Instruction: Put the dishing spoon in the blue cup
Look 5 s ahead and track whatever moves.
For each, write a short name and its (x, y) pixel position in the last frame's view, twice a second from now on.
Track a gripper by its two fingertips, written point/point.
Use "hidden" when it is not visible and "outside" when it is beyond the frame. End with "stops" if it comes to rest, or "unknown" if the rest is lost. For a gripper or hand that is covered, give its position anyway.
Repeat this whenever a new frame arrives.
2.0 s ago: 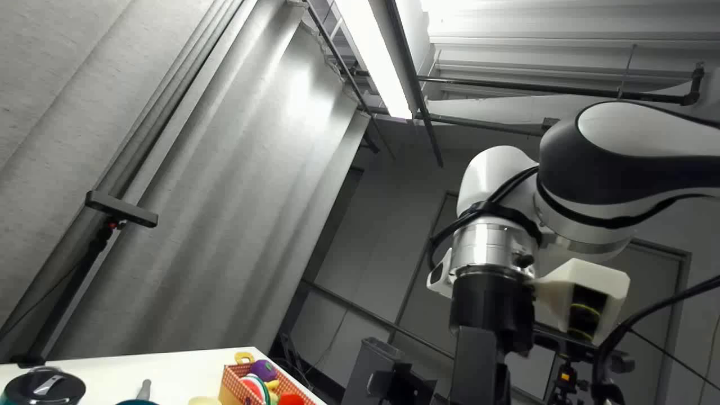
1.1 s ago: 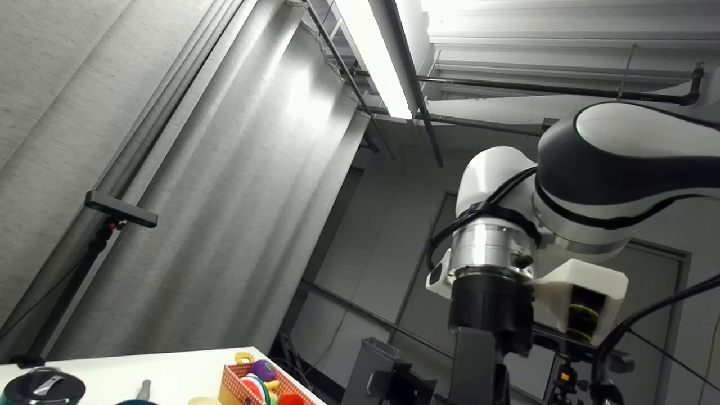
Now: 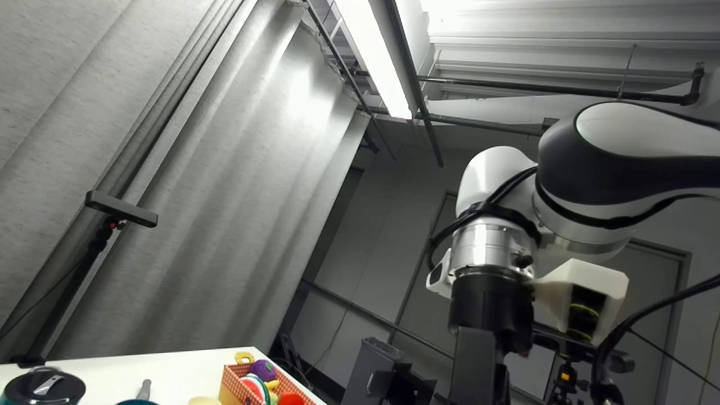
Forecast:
gripper: outside outside outside outside/(398, 383) (389, 384)/(351, 357) (364, 387)/(323, 358) (366, 400)/(325, 374) outside/(327, 385) outside/(328, 384) outside/(327, 385) outside/(303, 399)

